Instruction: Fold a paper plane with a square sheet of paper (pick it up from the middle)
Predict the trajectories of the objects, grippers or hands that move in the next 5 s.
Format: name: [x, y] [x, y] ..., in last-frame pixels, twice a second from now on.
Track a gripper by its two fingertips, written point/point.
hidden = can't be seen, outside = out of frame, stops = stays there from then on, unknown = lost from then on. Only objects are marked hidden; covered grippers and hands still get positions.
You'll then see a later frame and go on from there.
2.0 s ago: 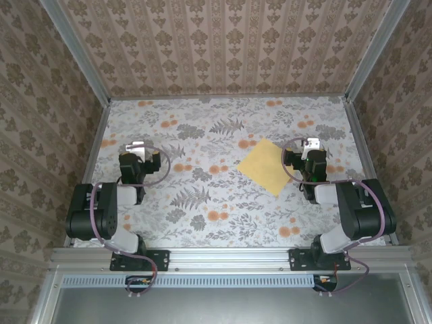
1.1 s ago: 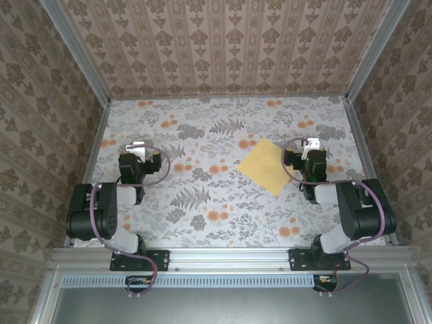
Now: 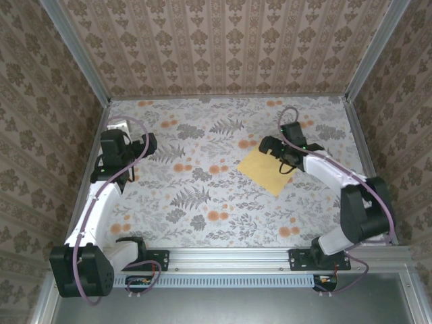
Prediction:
yellow square paper sheet: [270, 165] [270, 165] [263, 168] [258, 181] [254, 191] [254, 191] [254, 191] [249, 188] [217, 176] [213, 174] [211, 176]
robot's left gripper: [126, 144]/[149, 137] [128, 147]/[151, 140] [130, 148]/[153, 142] [131, 150]/[154, 143] [134, 154]/[156, 146] [138, 156]/[159, 148] [139, 156]/[160, 148] [144, 158]/[164, 150] [178, 168]/[193, 160] [193, 173]/[202, 164] [202, 167]/[205, 162]
robot's right gripper: [265, 146]/[285, 156] [249, 152]/[269, 160] [236, 162]/[257, 166] [232, 196]/[253, 190] [243, 188]/[266, 187] [243, 191]/[266, 191] [243, 192]/[263, 192] [248, 190]/[259, 190] [218, 176]/[223, 177] [214, 172]/[218, 175] [213, 173]/[216, 176]

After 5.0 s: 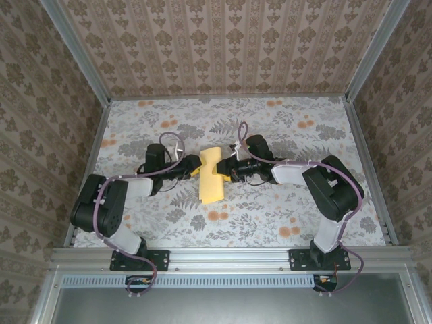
yellow square paper sheet: [211, 176] [217, 179] [225, 184] [230, 187] [233, 188] stops
robot's left gripper: [202, 167]/[205, 162] [208, 166]/[209, 166] [216, 172]/[216, 172] [221, 175]/[221, 175] [225, 176]/[225, 176] [209, 168]/[220, 163] [189, 170]/[208, 164] [193, 172]/[210, 166] [211, 172]/[223, 170] [224, 177]/[230, 176] [230, 183]/[232, 182]
robot's right gripper: [213, 173]/[216, 176] [217, 175]/[222, 179] [226, 179]/[237, 185] [232, 185]/[244, 191] [237, 188]/[247, 192] [240, 189]/[249, 193] stops

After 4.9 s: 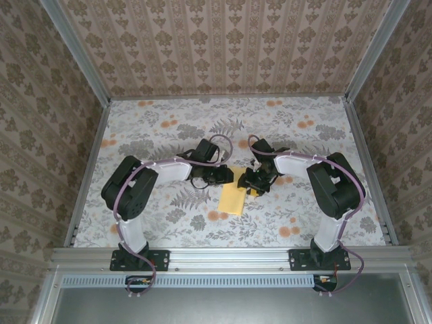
robot's left gripper: [230, 181]/[233, 181] [230, 184]/[230, 184] [230, 187]/[230, 187] stops
robot's right gripper: [241, 191]/[250, 195] [241, 191]/[250, 195] [241, 191]/[250, 195] [249, 180]/[257, 183] [240, 188]/[240, 188] [237, 190]/[237, 190] [245, 194]/[245, 194] [243, 185]/[243, 185] [239, 189]/[239, 189] [248, 182]/[248, 182] [241, 180]/[241, 180]

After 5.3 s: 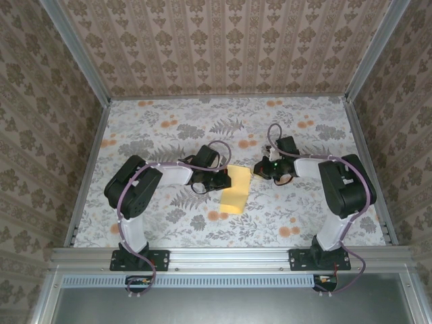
yellow square paper sheet: [236, 189] [236, 189] [236, 189] [236, 190] [236, 190] [236, 190] [236, 190] [236, 190] [219, 193] [204, 196] [202, 197]
robot's left gripper: [229, 189]/[229, 189] [229, 189]/[229, 189] [229, 189]/[229, 189] [229, 189]/[229, 188] [229, 188]/[229, 188] [229, 189]/[229, 189] [229, 189]/[229, 189] [228, 189]/[229, 189] [221, 188]/[221, 188] [193, 195]/[195, 194] [198, 186]/[201, 185]
robot's right gripper: [252, 173]/[252, 173] [242, 175]/[242, 175] [256, 163]/[256, 163] [244, 196]/[244, 196] [238, 199]/[238, 199] [243, 206]/[243, 206] [236, 202]/[236, 202] [240, 211]/[240, 211] [247, 208]/[247, 208] [222, 191]/[222, 191] [212, 195]/[212, 195]

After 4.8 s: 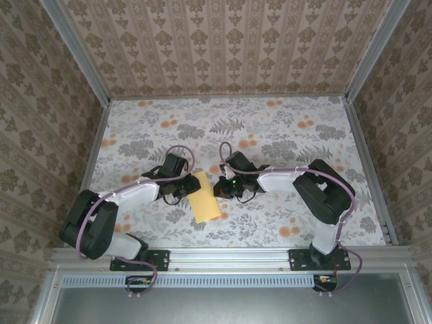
robot's left gripper: [194, 188]/[198, 187] [205, 183]/[206, 182] [207, 183]/[208, 183] [207, 183]/[207, 183] [207, 183]/[207, 183] [207, 183]/[207, 183] [207, 183]/[207, 183] [210, 176]/[211, 175] [213, 181]/[213, 181] [211, 182]/[211, 182] [203, 178]/[203, 178]
robot's right gripper: [214, 195]/[214, 195] [211, 195]/[212, 195] [212, 195]/[212, 195] [217, 201]/[217, 201] [225, 210]/[225, 210] [212, 199]/[212, 199] [223, 212]/[223, 212] [216, 200]/[216, 200] stops

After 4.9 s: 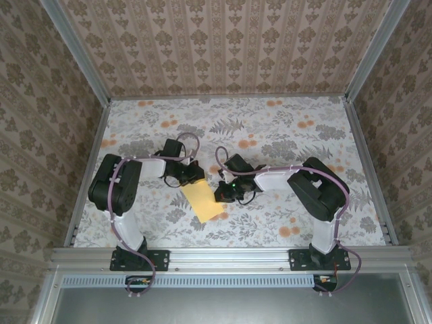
yellow square paper sheet: [200, 198] [200, 198] [204, 200] [214, 194] [225, 188] [234, 183] stops
robot's left gripper: [204, 178]/[204, 178] [196, 172]/[196, 172] [180, 162]/[184, 159] [158, 172]/[171, 161] [174, 180]/[191, 170] [203, 194]/[218, 185] [215, 198]/[227, 191] [220, 199]/[231, 192] [221, 199]/[231, 192] [225, 193]/[233, 187] [223, 186]/[230, 181]
robot's right gripper: [216, 202]/[216, 202] [216, 201]/[217, 201] [213, 199]/[215, 199] [201, 191]/[206, 191] [226, 177]/[231, 179] [235, 174]/[240, 176] stops

